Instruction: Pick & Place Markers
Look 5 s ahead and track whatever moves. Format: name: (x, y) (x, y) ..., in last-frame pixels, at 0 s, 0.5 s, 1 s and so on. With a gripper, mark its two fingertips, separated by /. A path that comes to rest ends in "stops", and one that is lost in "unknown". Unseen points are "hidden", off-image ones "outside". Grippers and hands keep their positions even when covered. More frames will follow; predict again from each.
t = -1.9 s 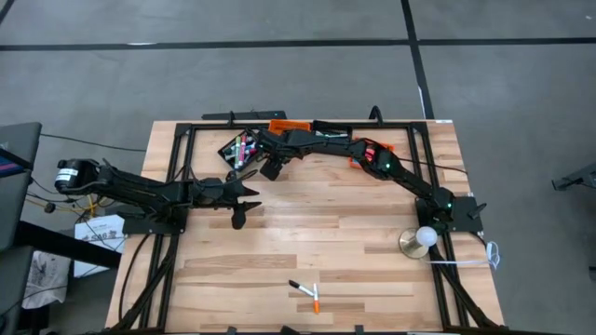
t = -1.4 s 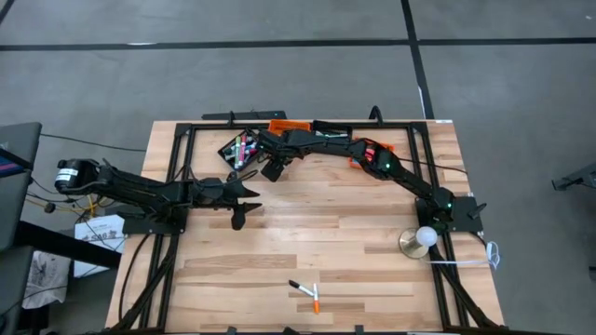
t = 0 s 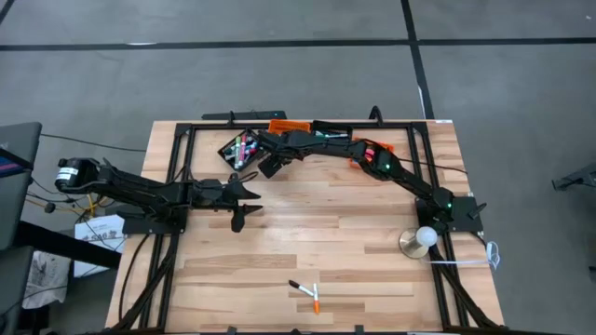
robot's left gripper: (261, 198)/(263, 207) (262, 199)/(263, 208) (262, 204)/(262, 213) stops
robot's right gripper: (277, 162)/(283, 157) (272, 156)/(278, 153) (266, 158)/(271, 157) (271, 161)/(277, 161) (278, 158)/(284, 159) (282, 155)/(288, 156) (286, 156)/(291, 158) (285, 159)/(291, 160) (282, 164)/(288, 165) (273, 154)/(279, 155) (268, 150)/(273, 152)

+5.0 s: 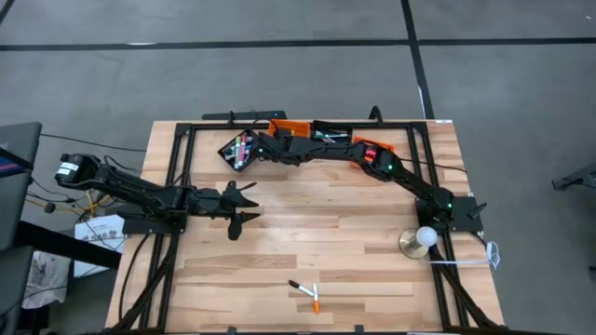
robot's left gripper: (259, 206)/(260, 215) (259, 211)/(260, 219) (258, 212)/(259, 221) (258, 207)/(259, 215) (253, 201)/(256, 209) (252, 205)/(254, 214) (252, 208)/(254, 216) (255, 200)/(258, 208) (255, 188)/(259, 196) stops
robot's right gripper: (268, 150)/(273, 152) (270, 152)/(275, 154) (271, 157)/(276, 158) (268, 162)/(274, 163) (260, 158)/(266, 159) (258, 169)/(263, 169) (252, 174)/(257, 173) (289, 151)/(290, 145) (279, 160)/(278, 154) (275, 165)/(274, 160) (272, 161)/(272, 155)

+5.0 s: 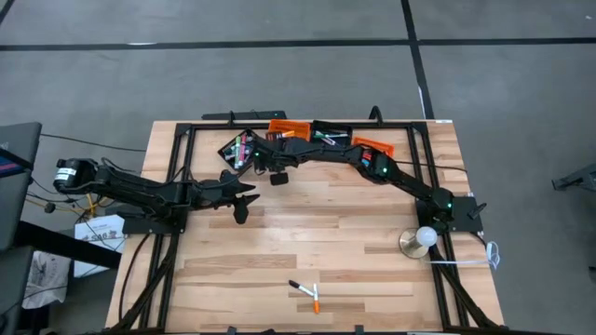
robot's left gripper: (256, 188)/(260, 195) (256, 188)/(260, 195) (256, 189)/(260, 196) (254, 193)/(258, 201) (255, 196)/(257, 203) (255, 202)/(257, 210) (255, 197)/(257, 204) (257, 187)/(257, 187) (273, 176)/(273, 177) (277, 158)/(277, 158) (280, 160)/(280, 160)
robot's right gripper: (272, 161)/(272, 155) (274, 161)/(272, 156) (273, 166)/(272, 160) (274, 169)/(273, 163) (272, 169)/(271, 163) (272, 180)/(271, 175) (282, 171)/(282, 165) (279, 145)/(280, 138) (306, 148)/(309, 142) (326, 148)/(329, 142) (328, 153)/(331, 147)

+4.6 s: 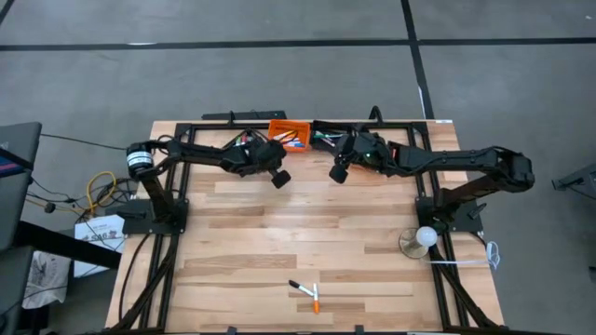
robot's left gripper: (279, 160)/(279, 160) (279, 159)/(279, 159) (278, 161)/(278, 161) (273, 155)/(273, 155) (271, 156)/(271, 156) (277, 166)/(277, 166) (288, 192)/(288, 192) (285, 187)/(285, 187) (274, 203)/(275, 206) (257, 204)/(257, 210) (248, 204)/(247, 210)
robot's right gripper: (327, 149)/(330, 143) (328, 154)/(331, 148) (327, 153)/(331, 148) (328, 153)/(331, 147) (328, 153)/(331, 147) (327, 153)/(331, 147) (317, 147)/(320, 142) (316, 144)/(319, 138) (319, 161)/(319, 156) (289, 173)/(291, 169) (278, 174)/(286, 167)

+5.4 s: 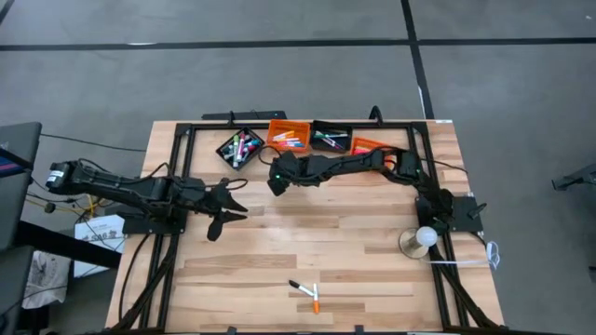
robot's left gripper: (247, 211)/(247, 217) (247, 215)/(246, 221) (247, 215)/(246, 220) (247, 215)/(246, 220) (247, 215)/(246, 220) (247, 215)/(247, 220) (249, 213)/(248, 219) (260, 221)/(260, 227) (276, 249)/(274, 255) (294, 275)/(291, 281) (301, 285)/(299, 292)
robot's right gripper: (283, 176)/(293, 169) (282, 180)/(292, 174) (286, 175)/(291, 173) (291, 174)/(292, 174) (293, 156)/(294, 155) (296, 137)/(297, 135) (292, 141)/(296, 134) (293, 171)/(297, 160) (311, 220)/(316, 207) (339, 246)/(345, 234) (351, 265)/(356, 254)

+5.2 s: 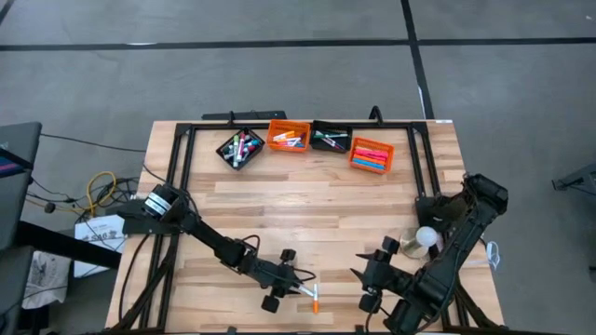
white marker with black cap: (301, 288) (301, 288) (302, 285) (302, 277) (295, 244) hidden hidden (281, 136) (290, 139) stops
robot's left gripper: (303, 286)/(300, 294) (301, 282)/(298, 291) (302, 281)/(299, 289) (300, 283)/(299, 287) (299, 244)/(299, 249) (285, 157)/(286, 161) (283, 135)/(284, 139) (283, 134)/(285, 140) (281, 145)/(284, 153) (272, 213)/(275, 222) (281, 234)/(284, 243)
robot's right gripper: (352, 266)/(356, 255) (352, 266)/(356, 254) (351, 266)/(356, 255) (351, 265)/(355, 254) (348, 267)/(352, 256) (336, 258)/(341, 248) (330, 216)/(337, 208) (330, 204)/(337, 197) (330, 231)/(333, 221) (332, 290)/(327, 281) (324, 299)/(319, 292)

